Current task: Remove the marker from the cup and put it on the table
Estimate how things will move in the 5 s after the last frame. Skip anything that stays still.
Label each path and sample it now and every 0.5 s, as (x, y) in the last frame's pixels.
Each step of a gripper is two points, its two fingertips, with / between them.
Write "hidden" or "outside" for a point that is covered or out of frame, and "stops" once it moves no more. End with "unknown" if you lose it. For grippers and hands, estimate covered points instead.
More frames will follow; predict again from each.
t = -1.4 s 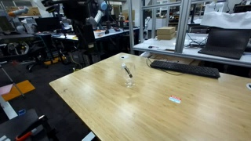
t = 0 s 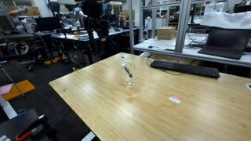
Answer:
gripper: (103, 46)/(93, 42) (120, 44)/(112, 40) (124, 42)/(118, 41) (130, 42)/(120, 41) (136, 47)/(123, 45) (137, 50)/(124, 49) (135, 55)/(125, 54) (130, 59)/(121, 56) (132, 62)/(124, 57) (130, 65)/(124, 59) (126, 67)/(123, 65)

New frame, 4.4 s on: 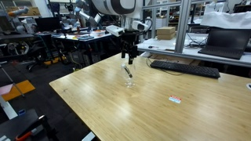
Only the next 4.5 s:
black and white marker: (127, 70) (127, 71) (127, 70) (129, 67) (137, 70) (144, 74) (146, 88) (143, 91) (143, 94) (146, 96)
gripper: (131, 64)/(124, 58) (127, 68)/(123, 64) (124, 66)/(123, 65) (125, 59)/(123, 58) (129, 45)/(127, 44) (140, 70)/(137, 69) (143, 89)/(140, 87) (135, 94)/(133, 92) (137, 95)/(131, 88) (131, 88)/(124, 79)

